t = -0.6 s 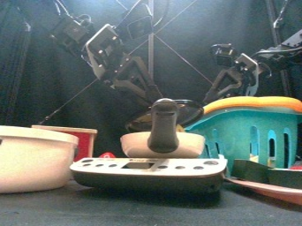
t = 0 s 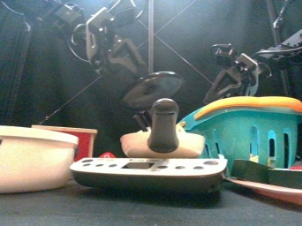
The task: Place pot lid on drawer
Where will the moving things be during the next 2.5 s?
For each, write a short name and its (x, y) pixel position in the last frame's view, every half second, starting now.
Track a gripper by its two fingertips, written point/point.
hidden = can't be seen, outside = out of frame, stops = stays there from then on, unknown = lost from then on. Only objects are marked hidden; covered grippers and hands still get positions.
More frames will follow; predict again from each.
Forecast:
black pot lid: (152, 91) (110, 101) (67, 112) (60, 121) (63, 124) (63, 125)
left gripper: (148, 79)/(143, 81) (111, 93)/(105, 94) (75, 106)/(67, 107) (68, 116)/(61, 117) (71, 119)/(64, 120) (75, 118)/(63, 121)

